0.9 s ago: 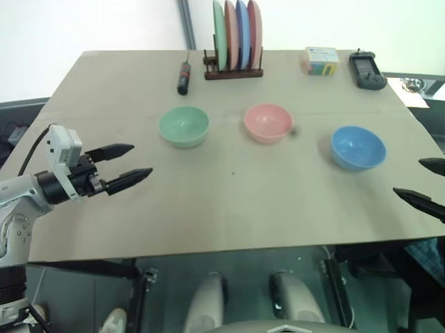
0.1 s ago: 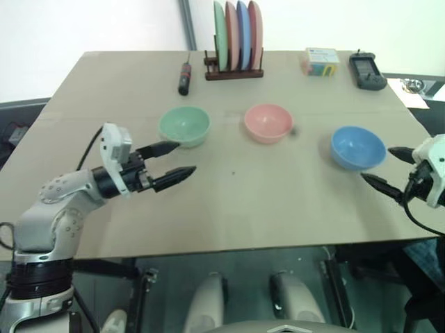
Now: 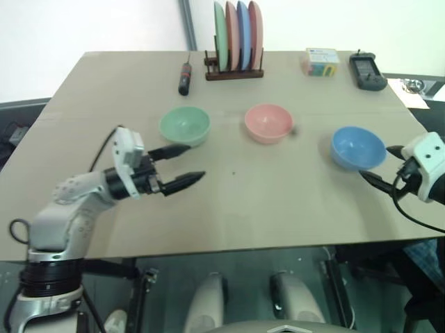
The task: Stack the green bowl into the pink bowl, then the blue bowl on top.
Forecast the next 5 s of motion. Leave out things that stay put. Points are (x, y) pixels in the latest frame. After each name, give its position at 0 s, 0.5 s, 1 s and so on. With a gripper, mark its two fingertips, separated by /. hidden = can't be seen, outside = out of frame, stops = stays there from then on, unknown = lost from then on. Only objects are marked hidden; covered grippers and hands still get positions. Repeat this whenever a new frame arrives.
pink bowl: (268, 123) (266, 123) (266, 122) (264, 144) (266, 160) (268, 160) (268, 160) (274, 160) (268, 161) stops
green bowl: (184, 127) (182, 127) (181, 127) (181, 127) (185, 126) (187, 126) (188, 120) (243, 110) (256, 139) (266, 157) (266, 157)
blue bowl: (357, 148) (356, 147) (355, 146) (354, 146) (358, 147) (361, 148) (361, 148) (366, 150) (357, 147) (358, 147) (349, 137)
left gripper: (191, 146)/(206, 173) (192, 155)/(209, 180) (178, 163)/(196, 188) (177, 161)/(194, 188) (179, 146)/(201, 169) (183, 123)/(201, 145) (183, 117)/(188, 127) (244, 133)/(250, 141) (241, 128)/(249, 150) (221, 140)/(229, 171) (210, 156)/(220, 189)
right gripper: (386, 148)/(359, 171) (299, 129)/(283, 156) (263, 130)/(255, 147) (256, 158)/(253, 170) (262, 155)/(255, 183) (290, 129)/(271, 164) (306, 135)/(283, 166) (341, 146)/(314, 176) (355, 143)/(328, 170) (355, 146)/(334, 165) (336, 145)/(326, 154)

